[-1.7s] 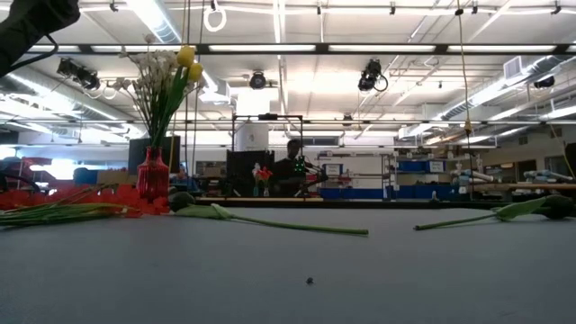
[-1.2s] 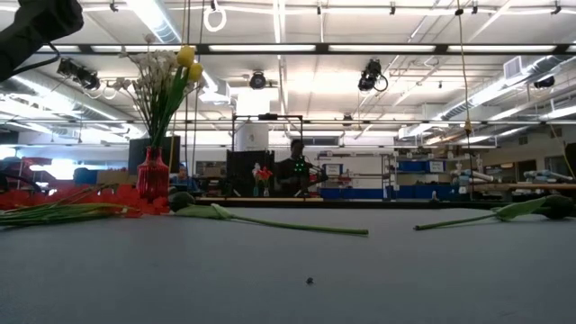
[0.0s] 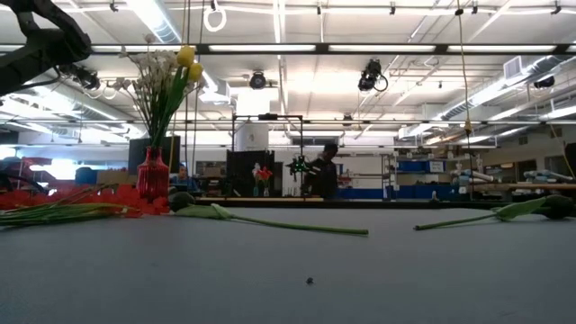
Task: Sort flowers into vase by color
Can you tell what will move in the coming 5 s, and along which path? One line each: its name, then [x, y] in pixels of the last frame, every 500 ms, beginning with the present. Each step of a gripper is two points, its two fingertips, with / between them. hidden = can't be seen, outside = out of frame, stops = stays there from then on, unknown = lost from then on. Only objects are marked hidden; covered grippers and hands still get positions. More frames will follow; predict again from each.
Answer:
robot's right gripper: outside outside outside outside outside outside [271, 3]/[303, 43] [375, 144]/[405, 161] [499, 176]/[515, 172] [564, 208]/[573, 205] [522, 178]/[496, 177]

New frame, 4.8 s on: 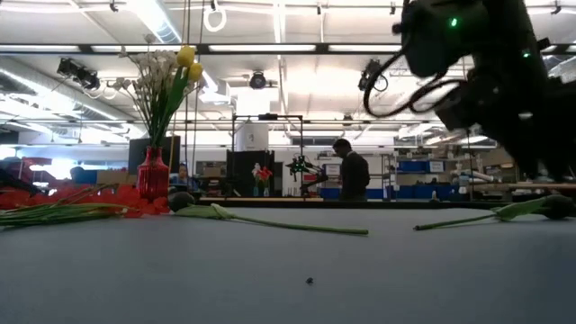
dark tulip with green leaves: [515, 212] [515, 212] [515, 212] [515, 212] [504, 191] [487, 156] [465, 118] [426, 71] [394, 35] [366, 21] [335, 19]
robot's left gripper: outside outside [200, 9]/outside [193, 16]/[198, 4] [193, 18]/[197, 6] [195, 16]/[198, 5] [198, 9]/outside outside outside outside outside
robot's right gripper: [571, 181]/[545, 179] [539, 205]/[509, 203] [515, 218]/[488, 214] [504, 224]/[500, 224] [486, 205]/[485, 206] [438, 162]/[438, 163] [414, 135]/[415, 137] [384, 93]/[386, 96] [355, 48]/[356, 51] [347, 29]/[349, 32] [316, 36]/[319, 40]

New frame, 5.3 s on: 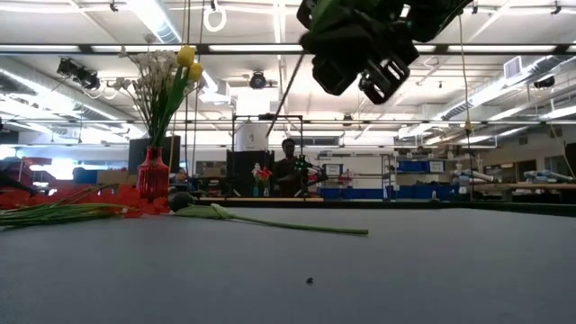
dark tulip with green leaves: [317, 20] [272, 22] [264, 24] [259, 24] [260, 25] [257, 24] [253, 23] [253, 22] [267, 22] [272, 25] [275, 25]
robot's left gripper: outside [266, 21]/[259, 21] [280, 2]/[275, 0] outside outside [252, 2]/[252, 2] outside outside outside [283, 3]/[283, 3] [281, 12]/outside
robot's right gripper: [302, 40]/[305, 43] outside outside outside outside outside outside outside outside outside outside

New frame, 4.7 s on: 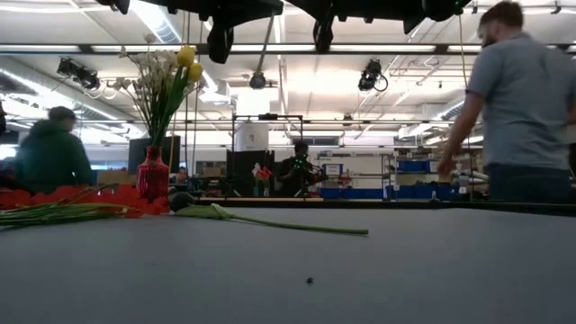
dark tulip with green leaves: [270, 25] [278, 25] [270, 22] [250, 22] [230, 22] [210, 22] hidden hidden hidden hidden hidden
robot's left gripper: [282, 6]/[282, 5] [281, 12]/outside outside outside outside outside outside outside outside outside outside
robot's right gripper: outside outside outside outside outside outside outside outside/[267, 5] outside outside outside

